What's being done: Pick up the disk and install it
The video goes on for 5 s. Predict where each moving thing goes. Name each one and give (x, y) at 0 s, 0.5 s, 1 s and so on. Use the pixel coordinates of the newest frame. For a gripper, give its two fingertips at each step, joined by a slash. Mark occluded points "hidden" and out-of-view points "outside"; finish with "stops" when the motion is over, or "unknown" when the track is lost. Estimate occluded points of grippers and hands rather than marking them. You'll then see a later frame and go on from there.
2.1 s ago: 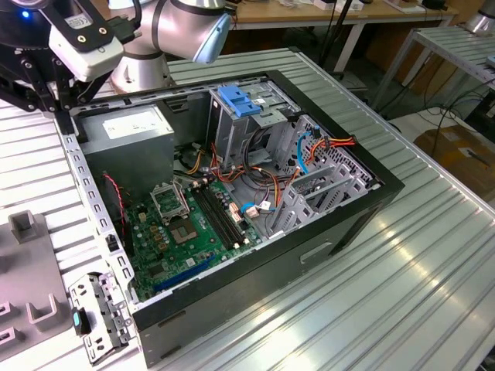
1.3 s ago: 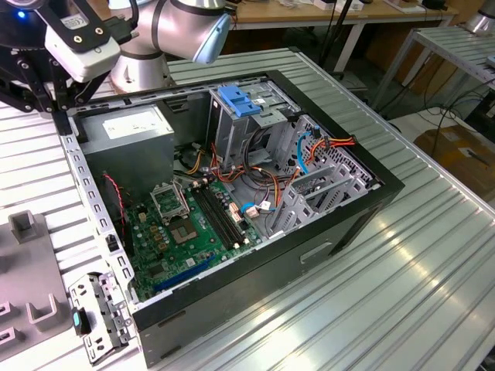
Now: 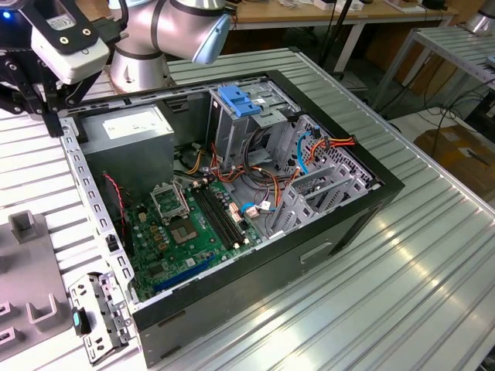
gripper: (61, 134)/(60, 134) (56, 135)/(56, 135) (53, 136)/(53, 136) (51, 137)/(50, 137) (47, 137)/(47, 138) (44, 138)/(44, 138) (41, 139)/(40, 139) (38, 140)/(37, 140) (35, 140)/(35, 140) (32, 141)/(32, 141) (30, 142)/(29, 142)

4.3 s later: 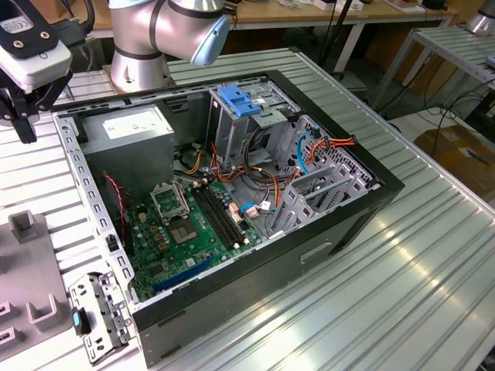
gripper: (33, 141)/(33, 141) (31, 141)/(30, 141) (28, 142)/(27, 142) (26, 142)/(25, 143) (23, 143)/(22, 143) (20, 144)/(19, 144) (17, 145)/(16, 145) (13, 145)/(13, 146) (10, 146)/(9, 146) (7, 147)/(6, 147) (3, 148)/(3, 148)

